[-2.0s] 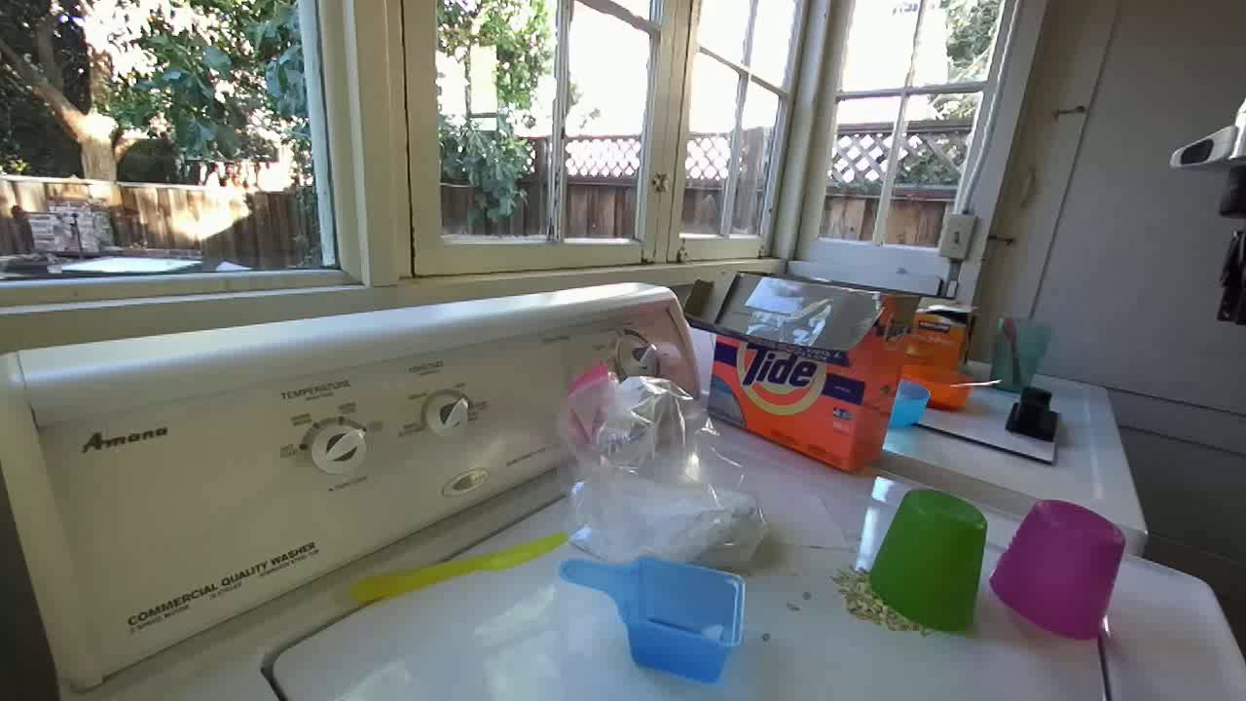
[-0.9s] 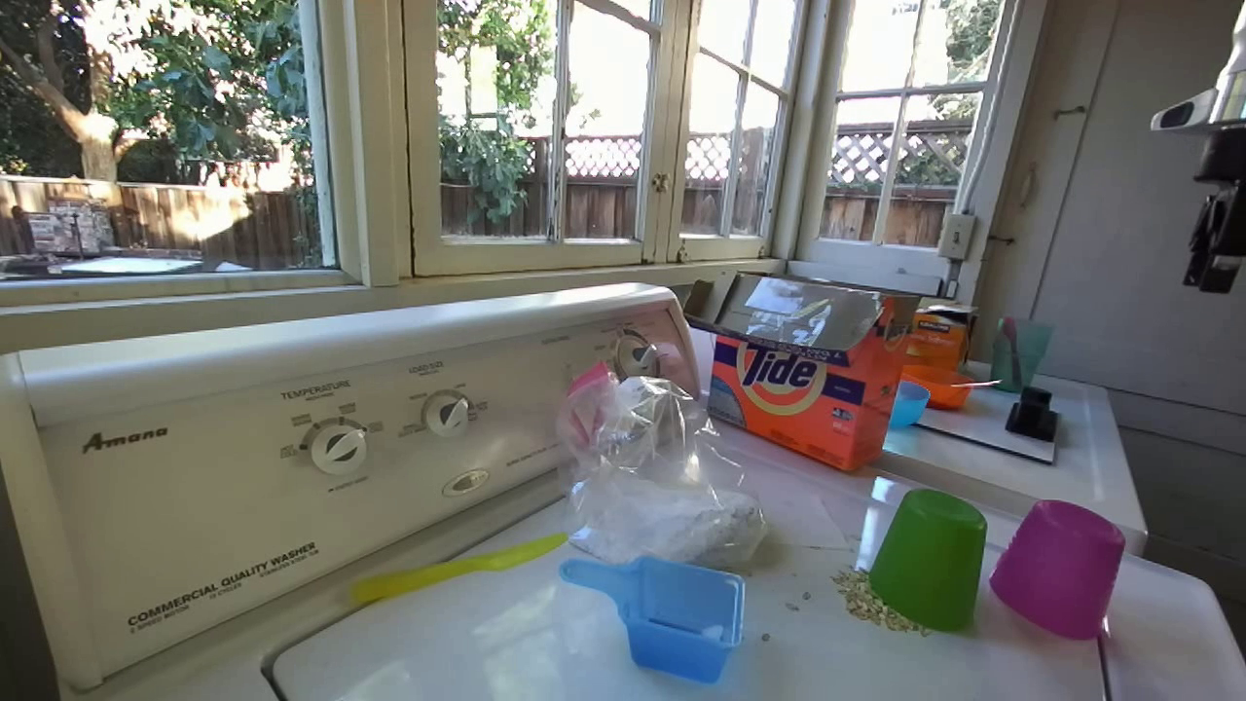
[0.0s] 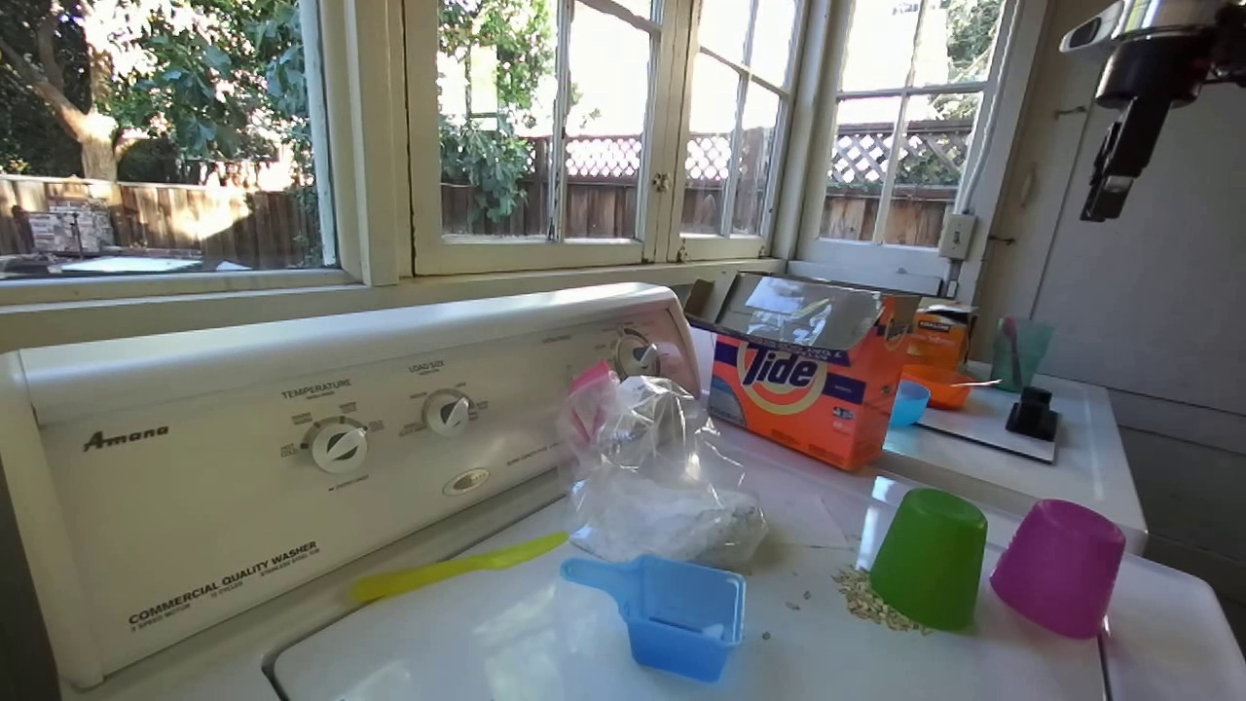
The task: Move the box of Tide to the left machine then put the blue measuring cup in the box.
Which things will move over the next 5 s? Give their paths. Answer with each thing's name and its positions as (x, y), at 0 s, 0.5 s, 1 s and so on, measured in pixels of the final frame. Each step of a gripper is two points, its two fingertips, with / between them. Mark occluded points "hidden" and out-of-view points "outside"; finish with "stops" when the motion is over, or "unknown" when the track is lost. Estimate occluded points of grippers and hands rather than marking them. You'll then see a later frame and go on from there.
gripper: (1093, 222)/(1103, 219) (1090, 222)/(1100, 218) (1089, 225)/(1090, 222) (1068, 220)/(1041, 210) (1012, 216)/(973, 205) (992, 236)/(951, 231) (941, 251)/(896, 247) (970, 262)/(920, 264) (982, 274)/(921, 274) (954, 283)/(889, 280) (933, 292)/(867, 288)

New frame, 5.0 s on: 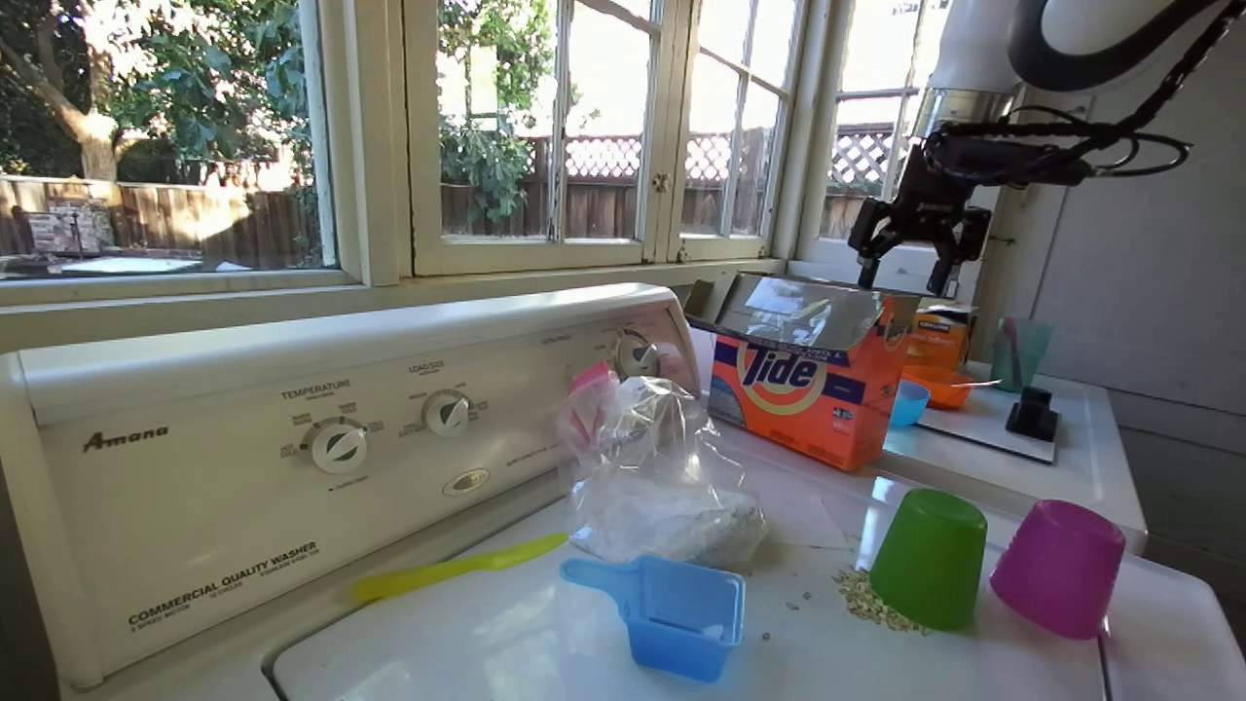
gripper: (933, 292)/(867, 288) (911, 301)/(881, 300) (898, 304)/(896, 304) (936, 296)/(908, 298) (981, 282)/(918, 286) (967, 296)/(898, 298) (967, 293)/(896, 289) (958, 302)/(888, 295) (923, 324)/(880, 319) (895, 319)/(891, 318) (910, 312)/(908, 312)

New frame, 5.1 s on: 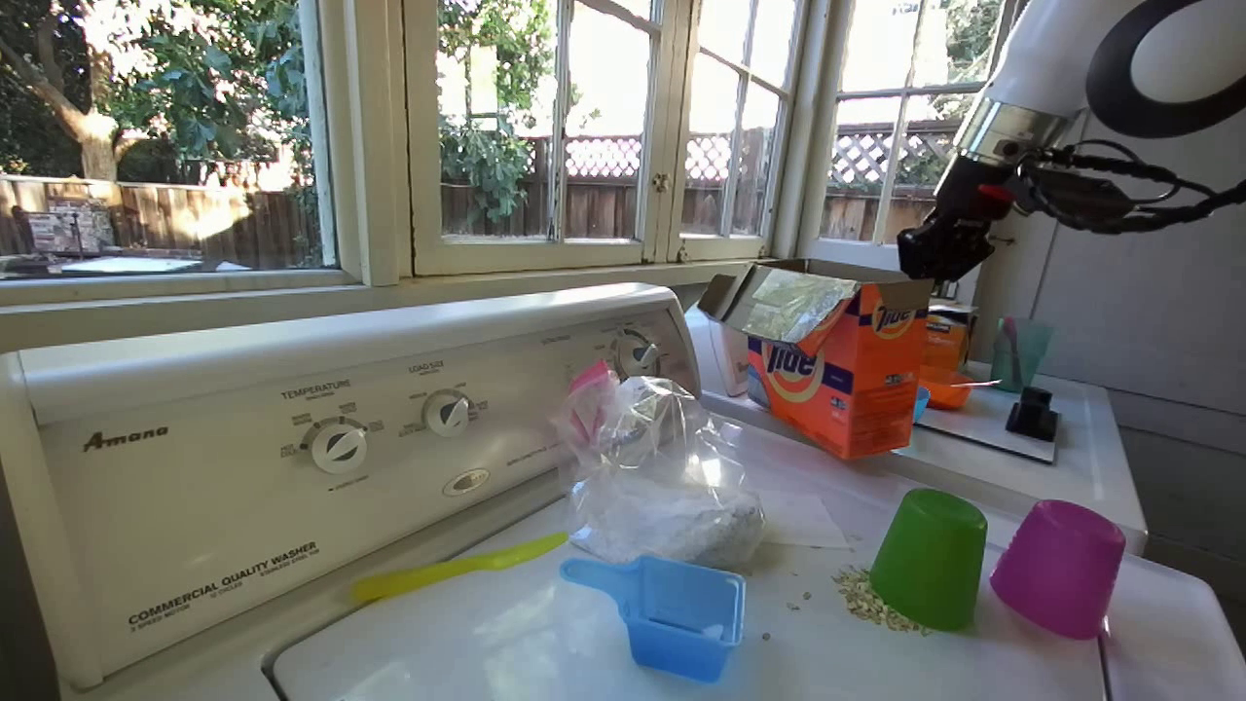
orange Tide box: (823, 356) (813, 323) (779, 326) (779, 340) (784, 367) (791, 393) stops
gripper: (911, 309)/(909, 309) (907, 281)/(906, 281) (880, 292)/(879, 291) (888, 305)/(887, 305) (893, 319)/(892, 319) (899, 325)/(896, 330) (919, 293)/(903, 300) (957, 230)/(927, 231) (988, 173)/(955, 172) (965, 115)/(938, 109) (965, 113)/(938, 107)

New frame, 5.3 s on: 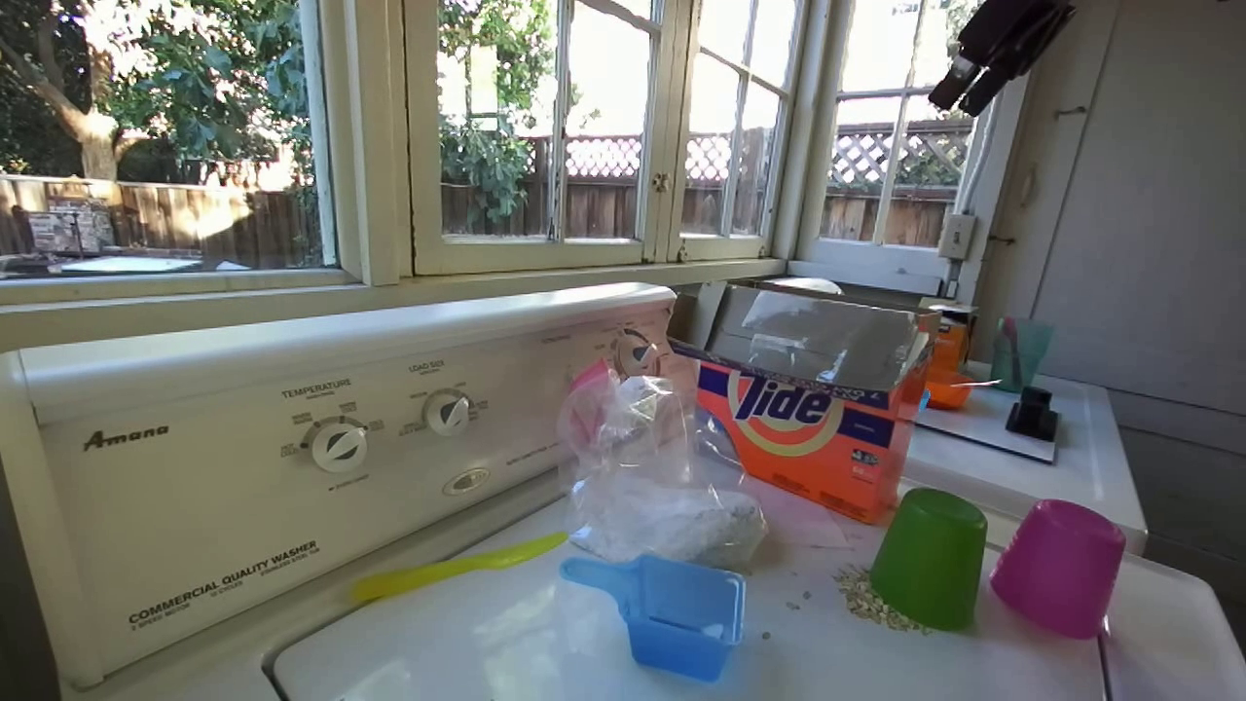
gripper: (965, 113)/(938, 107) (957, 113)/(933, 107) (897, 156)/(895, 148) (836, 264)/(851, 276) (815, 286)/(832, 304) (808, 355)/(830, 387) (790, 436)/(810, 487) (743, 492)/(752, 554) (714, 519)/(716, 594) (703, 547)/(703, 637) (709, 564)/(706, 657)

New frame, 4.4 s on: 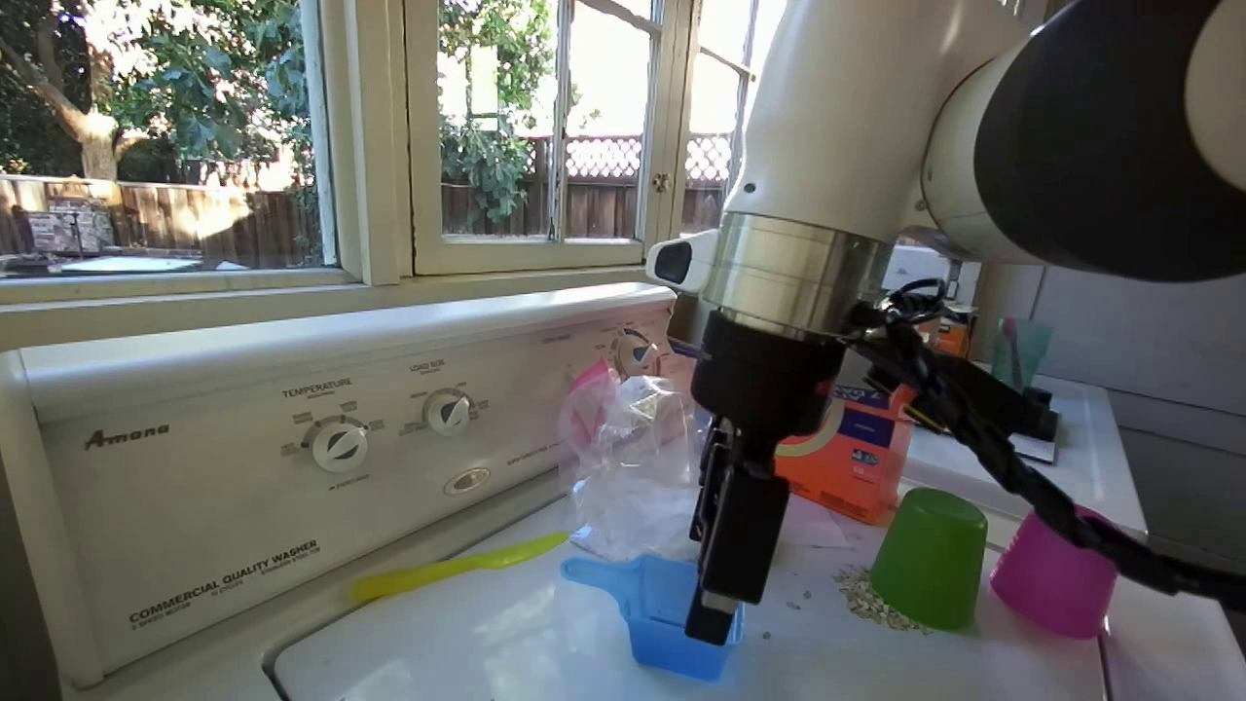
blue measuring cup: (670, 613) (668, 616) (667, 616) (655, 582) (644, 497) (662, 470) (690, 568) (694, 581) stops
gripper: (704, 542)/(704, 629) (708, 560)/(706, 655) (707, 587)/(702, 651) (690, 575)/(685, 616) (671, 470)/(664, 491) (694, 443)/(687, 459) (724, 569)/(720, 594) (734, 552)/(725, 614) (738, 532)/(726, 595) (736, 549)/(728, 586) (721, 552)/(720, 555)

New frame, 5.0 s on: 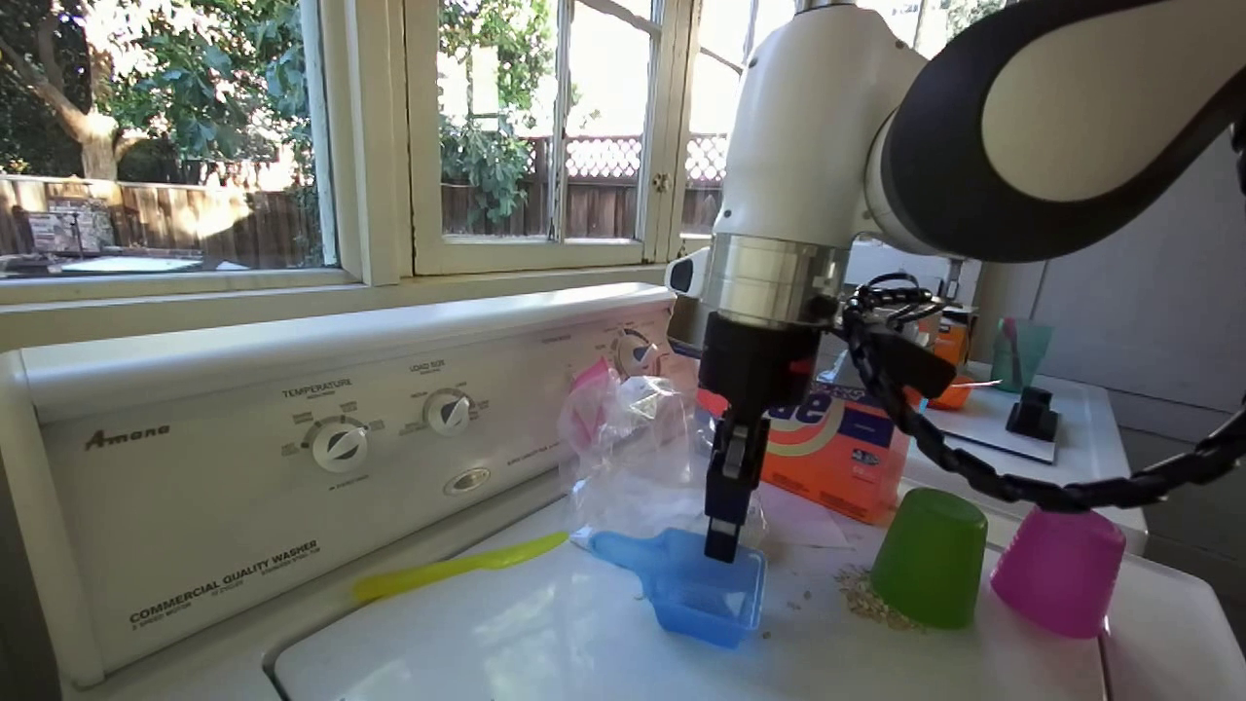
blue measuring cup: (691, 582) (669, 490) (695, 364) (760, 276) (804, 238) (826, 240) (844, 244) (854, 251) (859, 255) hidden hidden
gripper: (721, 552)/(720, 555) (701, 466)/(701, 468) (728, 346)/(727, 347) (797, 262)/(795, 262) (834, 229)/(833, 229) (856, 234)/(855, 234) (872, 235)/(870, 235) (883, 245)/(881, 245) (894, 249)/(880, 251) (912, 238)/(867, 242) (913, 221)/(860, 221)

